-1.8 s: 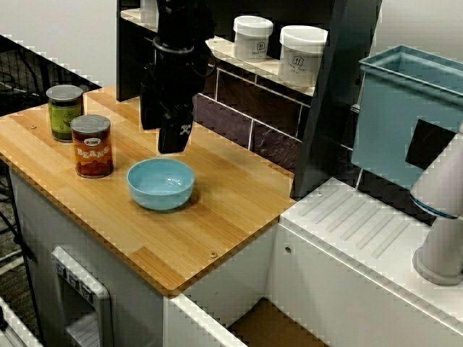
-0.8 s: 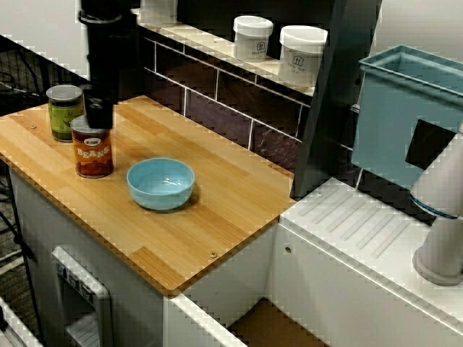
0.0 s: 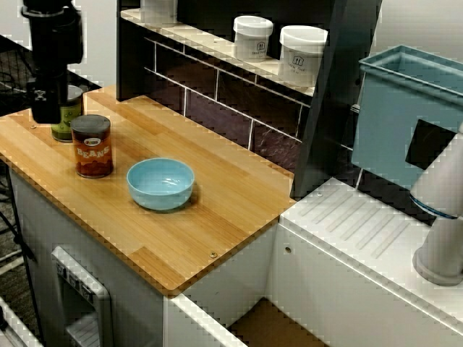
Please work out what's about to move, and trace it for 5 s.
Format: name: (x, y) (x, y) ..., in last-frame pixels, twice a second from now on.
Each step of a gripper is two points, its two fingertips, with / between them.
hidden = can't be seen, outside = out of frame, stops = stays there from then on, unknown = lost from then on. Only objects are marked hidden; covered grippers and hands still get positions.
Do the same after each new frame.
orange beans can: (92, 147) (92, 147) (92, 147) (93, 147) (106, 145) (131, 143) (148, 142) (162, 141) (171, 140) stops
black robot gripper: (46, 122)/(56, 99) (38, 147)/(36, 124) (50, 164)/(34, 143) (71, 169)/(50, 152) (99, 164)/(77, 149) (127, 157)/(104, 142) (142, 155)/(118, 141) (153, 155)/(128, 141) (144, 151)/(120, 137) (103, 141)/(84, 125) (68, 136)/(55, 120)

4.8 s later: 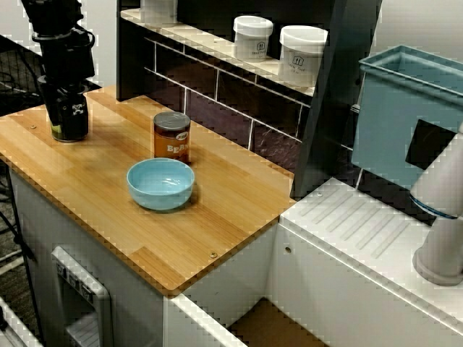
green can: (67, 114) (67, 114) (67, 114) (67, 114) (67, 114) (71, 114) (89, 119) (122, 128) (137, 132) stops
black robot gripper: (75, 137)/(60, 122) (57, 133)/(48, 116) (38, 130)/(37, 111) (33, 127)/(35, 108) (36, 127)/(39, 107) (44, 127)/(47, 108) (70, 135)/(69, 116) (104, 139)/(96, 122) (118, 133)/(109, 118) (104, 128)/(93, 112) (87, 144)/(65, 128)

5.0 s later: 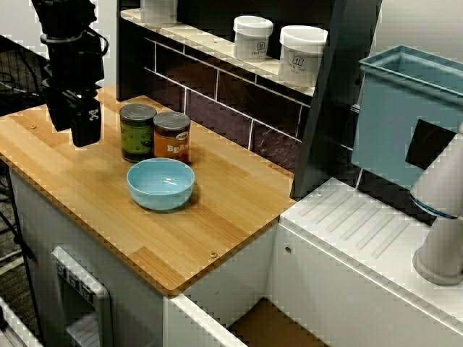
light blue bowl: (161, 184) (161, 184) (161, 184) (168, 186) (186, 190) (194, 192) (194, 192) (194, 192) (186, 191) (170, 189) (137, 175)
black robot gripper: (87, 144)/(65, 128) (94, 151)/(66, 137) (103, 171)/(73, 155) (121, 183)/(91, 168) (155, 176)/(122, 163) (172, 173)/(138, 160) (173, 176)/(139, 164) (175, 183)/(141, 170) (165, 188)/(131, 174) (149, 185)/(116, 172) (116, 167)/(84, 157)

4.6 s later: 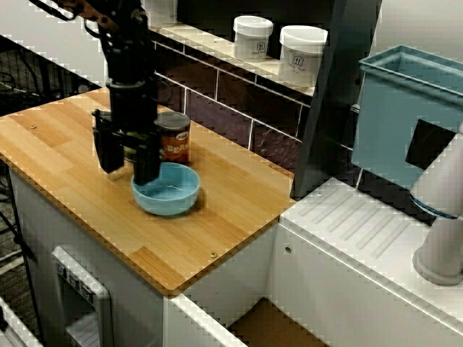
light blue bowl: (166, 189) (130, 172) (101, 159) (81, 151) (77, 149) (76, 149) (75, 148) (75, 148) (75, 148) (73, 144) (71, 139)
black robot gripper: (145, 183)/(112, 171) (109, 163)/(76, 153) (79, 148)/(48, 140) (60, 141)/(29, 135) (56, 132)/(26, 128) (57, 123)/(27, 120) (60, 123)/(31, 119) (67, 135)/(38, 128) (67, 140)/(38, 132) (65, 137)/(37, 129) (62, 131)/(34, 123)

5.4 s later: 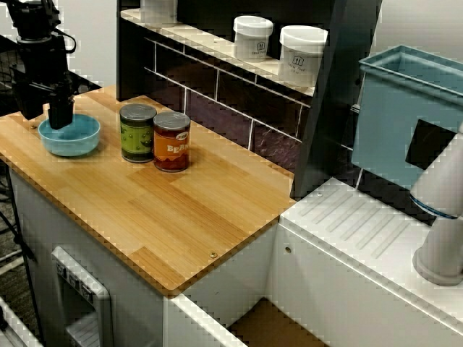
orange beans can: (171, 141) (171, 141) (171, 141) (171, 141) (171, 141) (172, 141) (176, 142) (181, 143) stops
green can: (138, 133) (138, 133) (138, 133) (138, 133) (138, 133) (139, 133) (142, 134) (144, 142) (146, 151) (147, 160) (158, 171)
black robot gripper: (61, 127)/(33, 117) (62, 130)/(43, 116) (59, 109)/(56, 91) (71, 107)/(87, 91) (78, 116)/(101, 100) (94, 121)/(117, 104) (108, 135)/(130, 118) (114, 149)/(137, 130) (115, 157)/(139, 137) (116, 164)/(141, 143) (127, 177)/(153, 154)

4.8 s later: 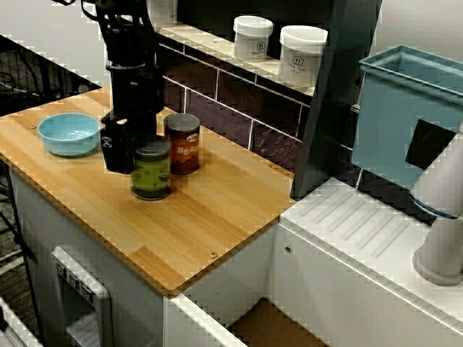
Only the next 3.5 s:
green can: (151, 168) (169, 177) (184, 189) (188, 196) stops
black robot gripper: (119, 172)/(145, 150) (139, 185)/(164, 161) (152, 197)/(178, 173) (154, 201)/(180, 176) (142, 188)/(165, 168) (139, 153)/(164, 136) (159, 139)/(181, 124) (190, 146)/(208, 128)

